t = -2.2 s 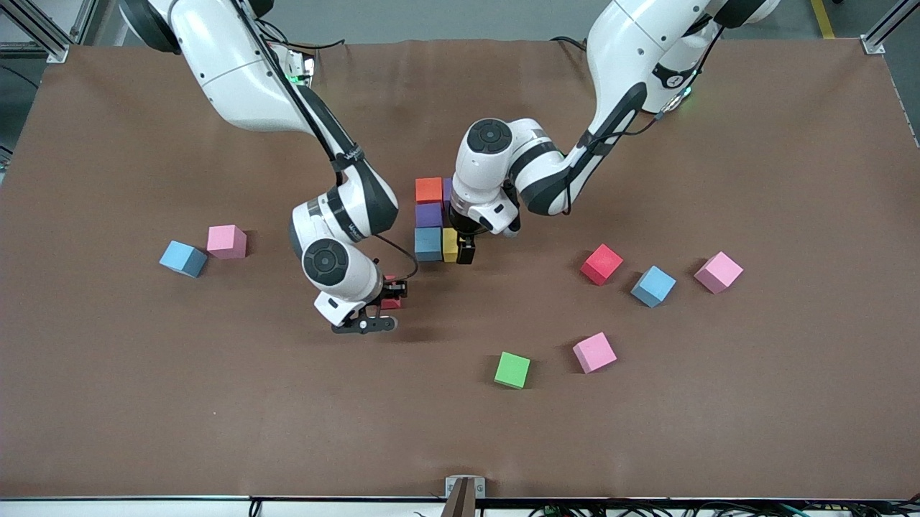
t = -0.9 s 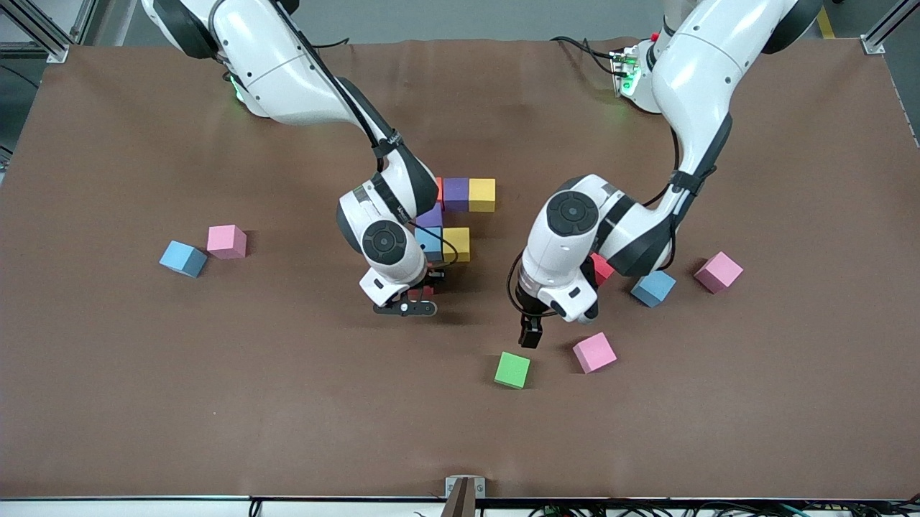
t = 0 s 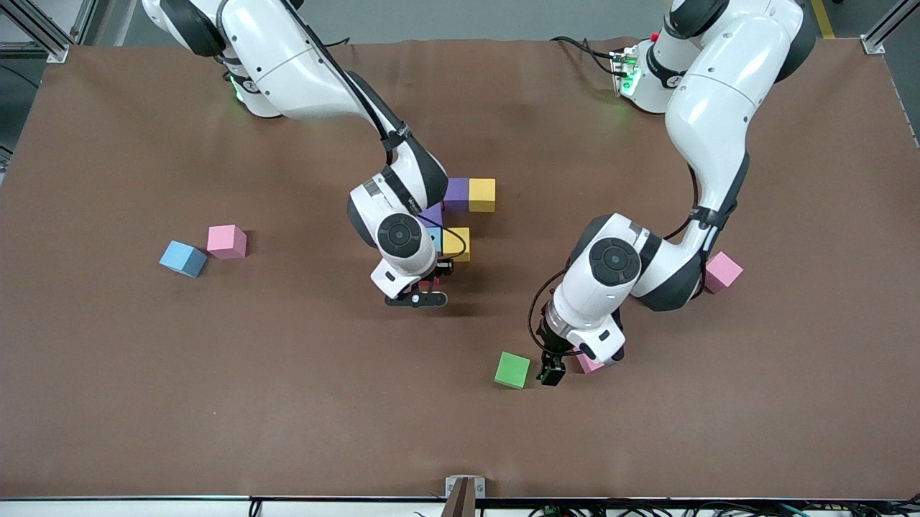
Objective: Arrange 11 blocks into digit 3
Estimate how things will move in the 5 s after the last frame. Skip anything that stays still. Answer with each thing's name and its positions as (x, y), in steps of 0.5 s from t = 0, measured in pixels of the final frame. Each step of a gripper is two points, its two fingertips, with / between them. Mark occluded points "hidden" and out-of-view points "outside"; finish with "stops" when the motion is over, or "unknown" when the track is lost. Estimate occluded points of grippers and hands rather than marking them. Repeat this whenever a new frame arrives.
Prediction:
green block: (512, 371) (512, 371) (512, 371) (511, 371) (510, 371) (509, 372) (507, 372) (505, 370) (507, 362) (501, 314) (498, 283)
robot's left gripper: (541, 378)/(540, 337) (535, 379)/(534, 339) (523, 386)/(524, 347) (513, 381)/(520, 345) (511, 385)/(519, 349) (510, 389)/(517, 353) (512, 394)/(518, 359) (507, 389)/(511, 366) (512, 382)/(516, 358) (505, 331)/(504, 308) (506, 269)/(502, 248)
robot's right gripper: (414, 274)/(436, 273) (416, 271)/(438, 270) (418, 271)/(440, 271) (406, 270)/(444, 269) (368, 283)/(409, 284) (258, 293)/(299, 288) (179, 279)/(218, 271) (131, 273)/(169, 270) (146, 257)/(180, 265) (148, 251)/(181, 261) (158, 250)/(188, 262)

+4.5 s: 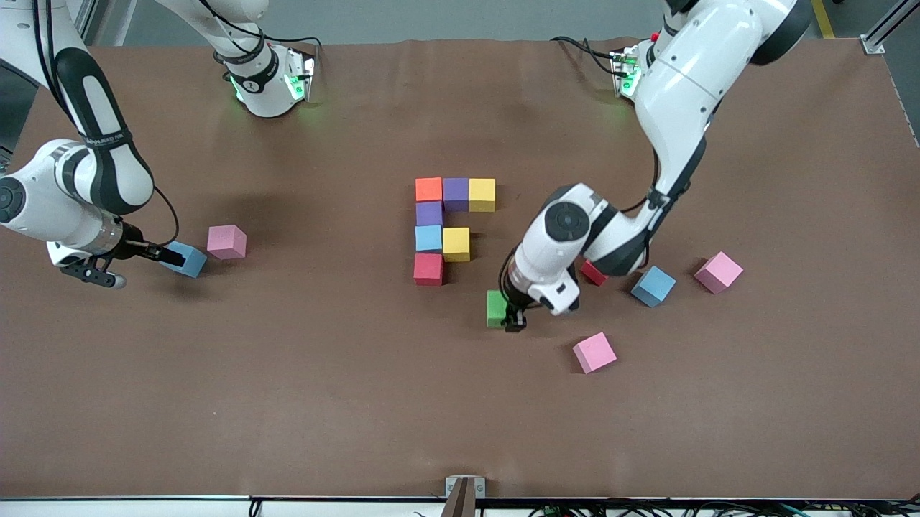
green block: (500, 309) (498, 280) (495, 252) (493, 247) (487, 248) stops
blue block: (183, 260) (183, 261) (184, 263) (198, 276) (255, 289) (310, 299) (359, 309) (408, 318) (420, 312) (426, 306) (430, 298)
robot's left gripper: (505, 324)/(504, 301) (505, 267)/(501, 246) (502, 260)/(498, 240) (499, 260)/(496, 240) (491, 262)/(490, 242) (489, 261)/(488, 241) (488, 261)/(487, 241) (487, 261)/(486, 241) (486, 261)/(485, 239) (482, 265)/(481, 233) (485, 261)/(485, 228)
robot's right gripper: (148, 252)/(180, 262) (159, 250)/(189, 262) (171, 255)/(191, 262) (183, 271)/(205, 276) (242, 289)/(268, 288) (317, 310)/(343, 308) (371, 307)/(397, 306) (396, 313)/(421, 313) (407, 309)/(431, 309) (411, 306)/(435, 306) (415, 303)/(439, 302)

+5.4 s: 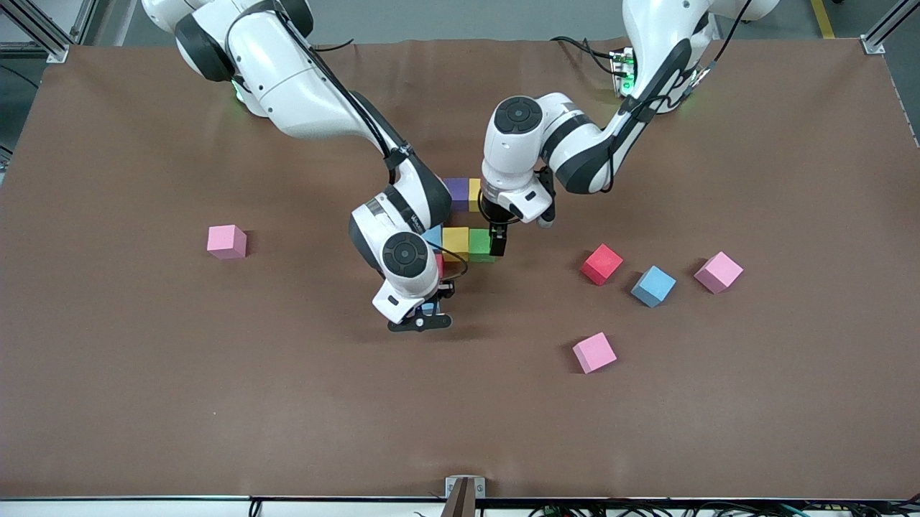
pink block: (595, 352) (595, 352) (595, 352) (595, 352) (595, 352) (595, 352) (595, 352) (595, 352) (593, 352) (586, 353) (568, 349)
robot's left gripper: (493, 254)/(493, 220) (532, 286)/(534, 249) (578, 323)/(582, 283) (623, 344)/(632, 305) (639, 354)/(653, 316) (637, 362)/(655, 327) (617, 366)/(639, 335) (602, 367)/(629, 341) (585, 372)/(612, 348) (577, 371)/(598, 352) (562, 365)/(578, 350)
robot's right gripper: (412, 299)/(436, 297) (412, 299)/(436, 297) (414, 297)/(438, 295) (420, 292)/(444, 289) (418, 291)/(446, 287) (412, 296)/(452, 290) (306, 234)/(357, 232) (185, 187)/(239, 184) (98, 187)/(152, 187) (55, 194)/(111, 195) outside/(50, 193)

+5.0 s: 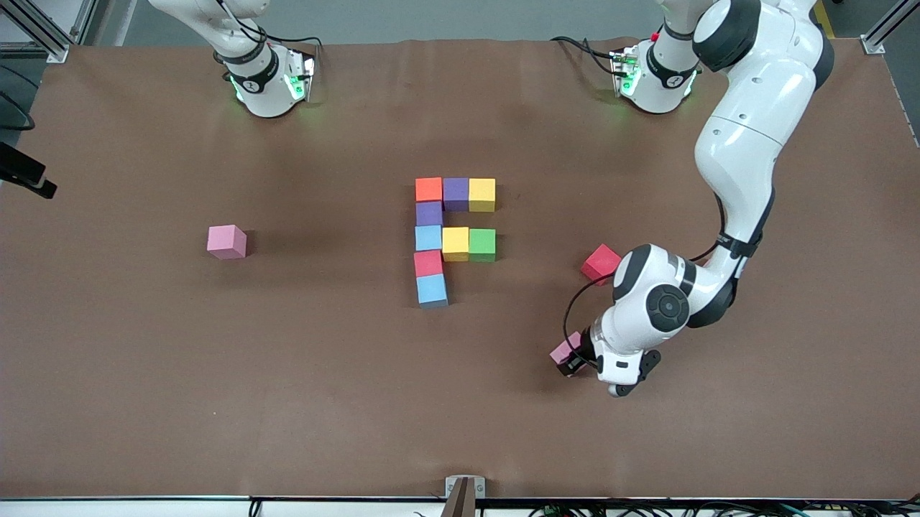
pink block: (571, 350) (541, 337) (502, 319) (483, 305) (476, 299) (469, 294) (467, 293) (463, 294) stops
robot's left gripper: (565, 366)/(581, 351) (541, 355)/(553, 336) (501, 333)/(507, 311) (484, 318)/(485, 296) (480, 310)/(477, 289) (471, 307)/(469, 286) (469, 306)/(469, 285) (464, 308)/(464, 287) stops
robot's right gripper: outside/(54, 193) outside/(49, 190) (8, 180)/(68, 183) (9, 181)/(70, 184) outside/(58, 170) stops

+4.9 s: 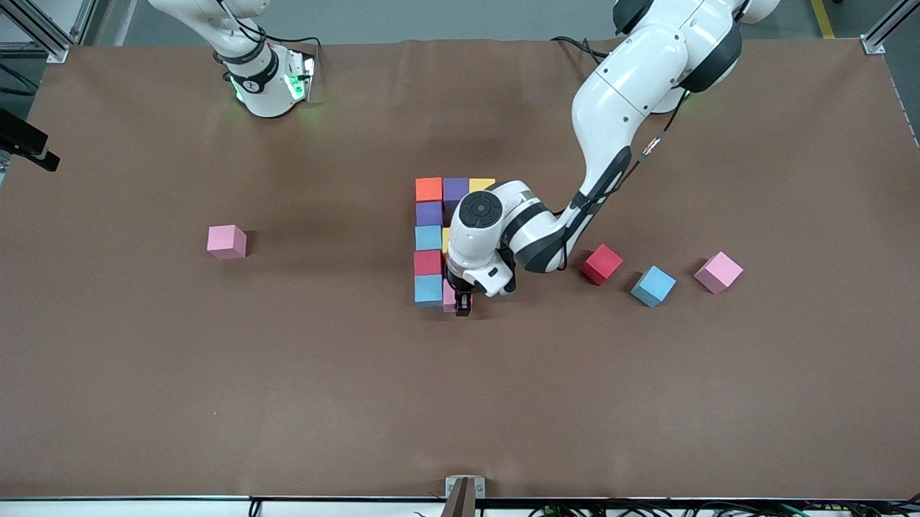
robot's left gripper: (459, 309)/(458, 288) (458, 309)/(457, 288) (458, 309)/(457, 286) (454, 311)/(454, 277) (457, 316)/(457, 281) (459, 311)/(463, 275) (496, 311)/(503, 275) (555, 289)/(571, 254) (598, 275)/(622, 246) (612, 260)/(644, 240) (603, 263)/(631, 241)

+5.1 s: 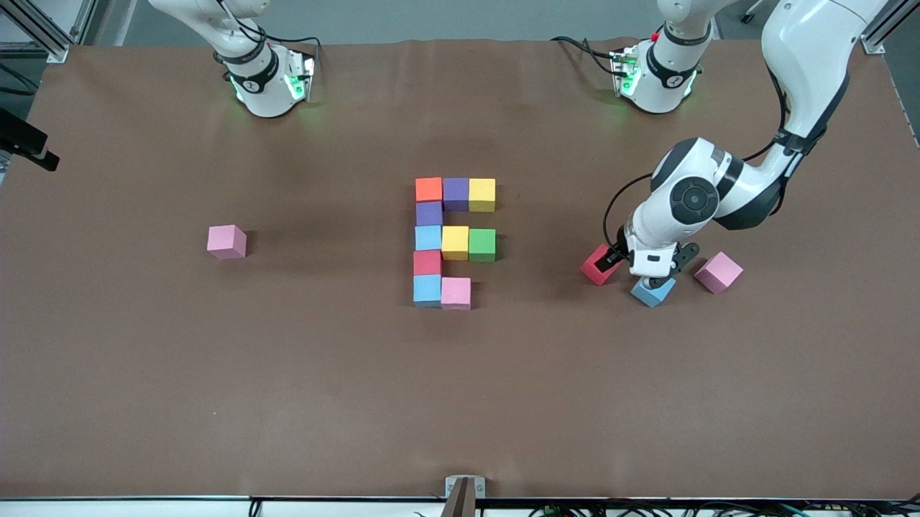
red block: (601, 264) (601, 264) (601, 264) (602, 266) (570, 287) (534, 301) (506, 304) (496, 303) (488, 301) stops
robot's left gripper: (603, 264)/(629, 241) (598, 269)/(619, 245) (595, 272)/(616, 250) (596, 275)/(611, 258) (574, 296)/(586, 278) (530, 313)/(537, 292) (496, 311)/(500, 290) (497, 314)/(496, 291) (488, 311)/(487, 289) (484, 311)/(483, 284) (487, 323)/(486, 286)

